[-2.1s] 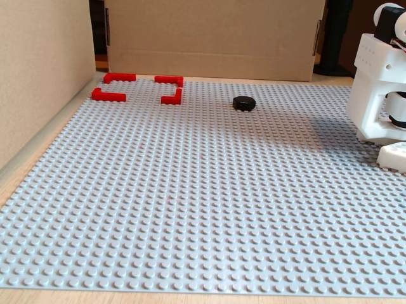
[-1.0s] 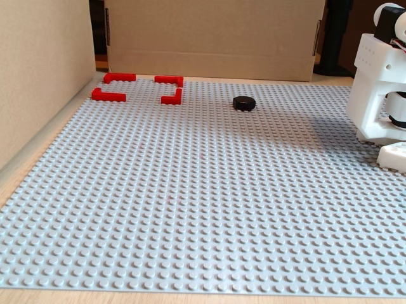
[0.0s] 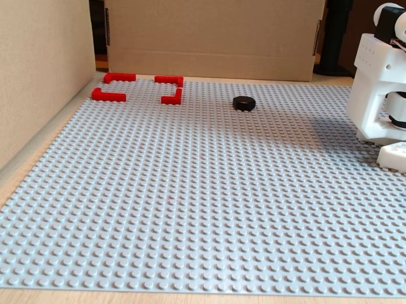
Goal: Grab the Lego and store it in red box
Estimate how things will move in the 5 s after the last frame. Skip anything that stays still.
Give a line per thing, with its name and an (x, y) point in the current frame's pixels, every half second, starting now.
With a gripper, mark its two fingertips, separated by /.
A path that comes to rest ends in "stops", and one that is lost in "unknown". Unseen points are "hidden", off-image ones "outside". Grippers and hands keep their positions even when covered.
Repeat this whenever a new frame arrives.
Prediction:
white robot gripper: outside outside outside outside outside (237, 63)/(251, 59) (241, 86)/(252, 80) (242, 102)/(253, 94) (242, 113)/(254, 105) (238, 105)/(254, 94) (235, 106)/(248, 99)

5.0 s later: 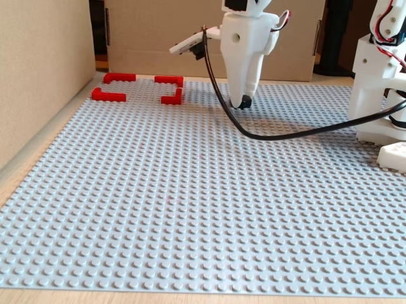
black round Lego wheel: (240, 101) (237, 104) (235, 93) (237, 49) hidden (177, 7) (158, 24) (151, 69) (152, 92) stops
white robot gripper: (235, 106)/(248, 99) (233, 108)/(243, 101) (231, 96)/(240, 91) (234, 52)/(243, 47) outside (172, 7)/(183, 4) (153, 24)/(165, 21) (141, 33)/(161, 29) outside outside outside

